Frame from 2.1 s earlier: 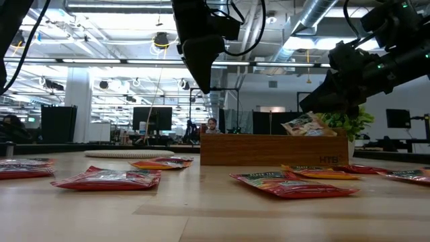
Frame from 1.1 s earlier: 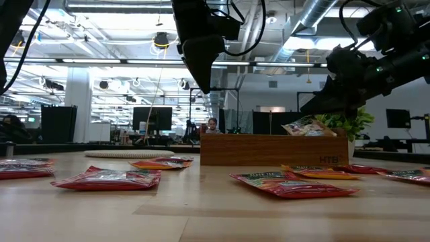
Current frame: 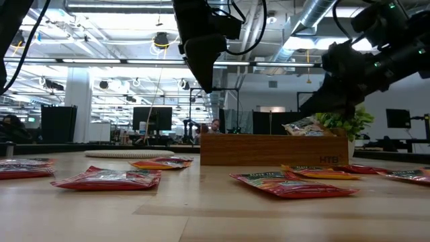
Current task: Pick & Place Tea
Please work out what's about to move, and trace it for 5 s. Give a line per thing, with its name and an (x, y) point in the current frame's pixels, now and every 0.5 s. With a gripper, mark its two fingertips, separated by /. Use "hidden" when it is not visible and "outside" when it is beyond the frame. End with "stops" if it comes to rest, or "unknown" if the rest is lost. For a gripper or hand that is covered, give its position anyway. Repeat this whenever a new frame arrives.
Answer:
robot's left gripper: (207, 90)/(210, 93) (207, 90)/(210, 93) (210, 89)/(214, 92) (212, 88)/(215, 91) (206, 90)/(209, 93) (206, 90)/(210, 93) (209, 89)/(213, 92) (209, 89)/(213, 92) (172, 90)/(175, 92) (137, 91)/(142, 89) (135, 107)/(139, 104)
robot's right gripper: (299, 110)/(299, 110) (299, 109)/(299, 109) (310, 117)/(310, 117) (314, 120)/(314, 120) (315, 138)/(315, 138) (317, 132)/(317, 132) (314, 139)/(314, 139) (314, 118)/(314, 118) (353, 84)/(353, 84) (428, 108)/(427, 109) outside

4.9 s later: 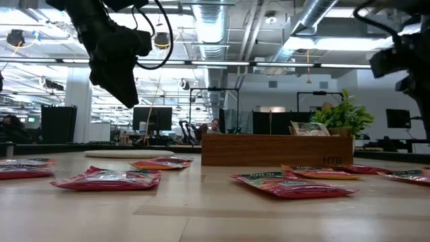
orange tea packet: hidden hidden hidden hidden (429, 171) (428, 165) (401, 128) (357, 85) (322, 99) (287, 112) (266, 120)
robot's left gripper: (135, 108)/(139, 104) (135, 108)/(139, 104) (136, 107)/(140, 104) (138, 106)/(142, 103) (139, 106)/(143, 102) (142, 104)/(146, 100) (160, 88)/(163, 77) (163, 82)/(166, 68) (156, 91)/(160, 79) (141, 103)/(146, 96) (140, 104)/(144, 96)
robot's right gripper: outside outside outside outside outside outside outside (355, 75)/(355, 75) (285, 84)/(285, 84) (270, 104)/(270, 104) (269, 108)/(269, 108)

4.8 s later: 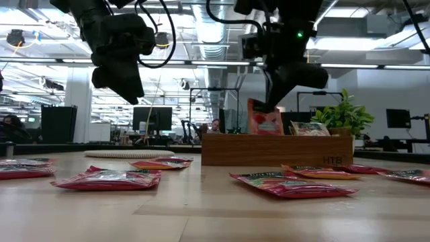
orange tea packet: (265, 120) (266, 120) (267, 121) (267, 126) (267, 137) (267, 146) stops
orange tea packet: (410, 177) (410, 177) (410, 177) (410, 177) (410, 177) (410, 177) (410, 177) (410, 177) (411, 179) (408, 176) (415, 163)
robot's right gripper: (268, 107)/(268, 107) (270, 110)/(270, 110) (270, 110)/(270, 110) (271, 110)/(271, 110) (273, 112)/(270, 109) (323, 101)/(318, 99) (406, 100)/(389, 102) (407, 157)/(389, 156) (410, 178)/(392, 176) (407, 182)/(405, 181) (411, 161)/(411, 161)

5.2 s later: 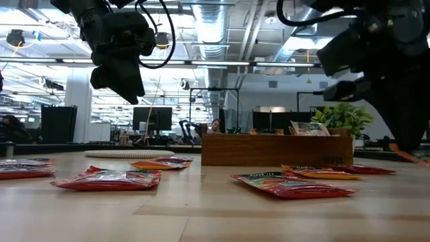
orange tea packet: (417, 158) (360, 117) (286, 95) (272, 109) (270, 122) (269, 129) (267, 136) (267, 146) stops
robot's left gripper: (139, 103)/(144, 96) (139, 103)/(144, 95) (141, 102)/(146, 94) (146, 100)/(151, 91) (148, 98)/(153, 89) (148, 98)/(153, 90) (148, 98)/(153, 90) (148, 98)/(153, 90) (147, 99)/(152, 90) (140, 101)/(145, 93) (141, 101)/(144, 94)
robot's right gripper: (408, 149)/(408, 149) (336, 79)/(336, 79) (283, 78)/(283, 78) (271, 89)/(271, 89) (273, 121)/(273, 121) (266, 118)/(266, 118) (264, 118)/(263, 117) (269, 109)/(265, 107) (300, 79)/(293, 83) (301, 96)/(293, 99) (302, 138)/(297, 139)

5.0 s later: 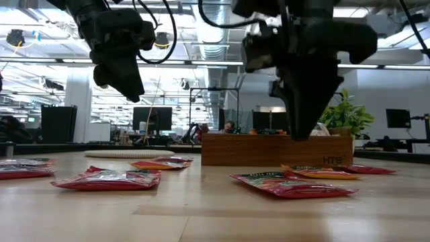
orange tea packet: (320, 173) (320, 173) (320, 171) (319, 170) (323, 156) (315, 112) (281, 84) (274, 106) (268, 125) (269, 126) (270, 129)
robot's left gripper: (141, 101)/(144, 94) (140, 101)/(144, 94) (140, 101)/(144, 94) (140, 101)/(144, 94) (141, 100)/(144, 93) (145, 98)/(149, 90) (151, 94)/(155, 86) stops
robot's right gripper: (302, 138)/(297, 139) (296, 148)/(293, 148) (301, 174)/(298, 172) (302, 177)/(300, 176) (307, 169)/(307, 169) (308, 89)/(308, 89) (270, 76)/(270, 76) (264, 105)/(264, 105) (260, 110)/(260, 110) stops

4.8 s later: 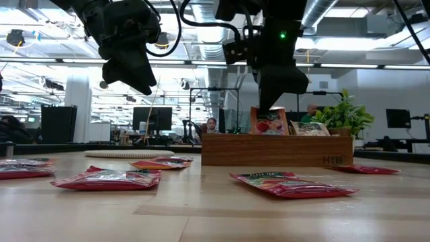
orange tea packet: (270, 127) (271, 132) (267, 145) stops
robot's left gripper: (153, 93)/(157, 85) (153, 93)/(157, 85) (153, 93)/(157, 84) (155, 91)/(159, 81) (162, 92)/(166, 82) (176, 117)/(179, 106) (171, 149)/(172, 147) (165, 158)/(164, 158) (162, 160)/(162, 160) (153, 173)/(153, 175) (149, 174)/(149, 174)
robot's right gripper: (263, 112)/(263, 112) (262, 113)/(262, 111) (280, 107)/(277, 101) (295, 59)/(294, 57) (307, 33)/(306, 39) (315, 20)/(312, 28) (327, 20)/(323, 29) (328, 21)/(324, 30) stops

